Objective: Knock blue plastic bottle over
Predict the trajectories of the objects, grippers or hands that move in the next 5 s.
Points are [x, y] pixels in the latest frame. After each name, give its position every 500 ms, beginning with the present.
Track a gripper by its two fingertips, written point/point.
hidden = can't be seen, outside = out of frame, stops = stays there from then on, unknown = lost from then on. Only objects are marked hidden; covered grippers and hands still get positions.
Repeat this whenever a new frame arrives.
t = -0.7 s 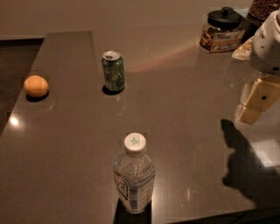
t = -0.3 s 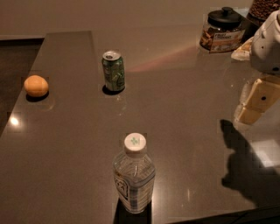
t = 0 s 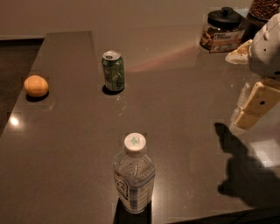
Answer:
clear plastic bottle with blue label: [134, 176] [134, 176] [134, 176] [134, 176] [134, 176] [134, 176] [134, 176] [134, 175] [134, 167] [138, 150] [156, 124]
robot gripper: [226, 59]/[234, 132] [201, 73]/[216, 151] [179, 87]/[200, 169] [158, 100]/[187, 187] [144, 107]/[178, 198] [135, 111]/[171, 205] [131, 116]/[165, 208] [129, 127]/[151, 199] [131, 131]/[142, 181] [137, 120]/[145, 161] [152, 100]/[160, 130]

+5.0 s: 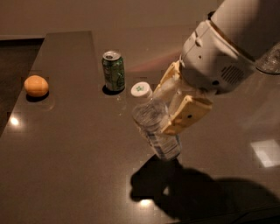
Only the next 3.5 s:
clear plastic bottle with blue label: [156, 124] [172, 112] [186, 108] [192, 114] [196, 120] [195, 125] [188, 132] [183, 138]
robot gripper: [152, 100]/[160, 130] [165, 92]/[172, 117] [179, 93]/[185, 115] [186, 102]/[189, 122] [190, 109]/[191, 129] [189, 114]/[189, 135] [185, 112]/[188, 151] [182, 109]/[189, 165]

